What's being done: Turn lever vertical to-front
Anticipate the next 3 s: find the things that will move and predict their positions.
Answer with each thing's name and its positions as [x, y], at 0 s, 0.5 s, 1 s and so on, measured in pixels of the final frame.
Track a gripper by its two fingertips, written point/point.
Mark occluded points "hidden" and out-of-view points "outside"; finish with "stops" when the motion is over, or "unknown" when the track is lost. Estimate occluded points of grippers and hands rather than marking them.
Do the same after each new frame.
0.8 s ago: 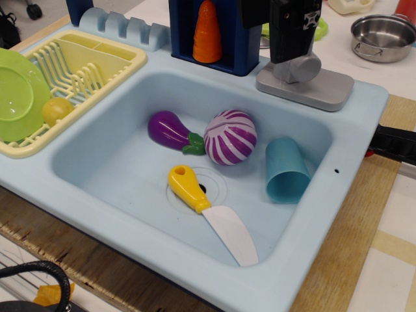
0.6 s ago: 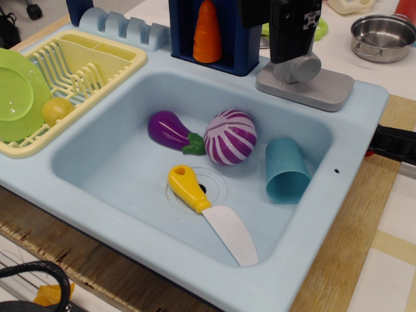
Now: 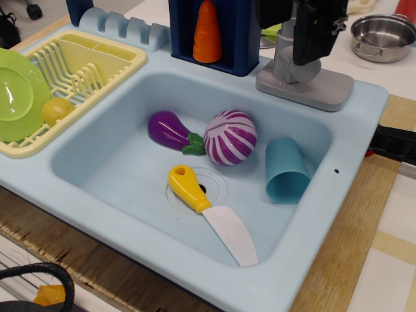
gray faucet lever: [306, 56] [306, 56] [306, 55] [307, 54] [303, 59] [298, 66] [294, 70]
black robot gripper: [267, 27]/[301, 63] [288, 15]/[322, 52] [293, 19]/[317, 44] [299, 22]/[311, 36] [284, 39]/[294, 50] [265, 59]/[274, 70] [254, 72]/[263, 81]

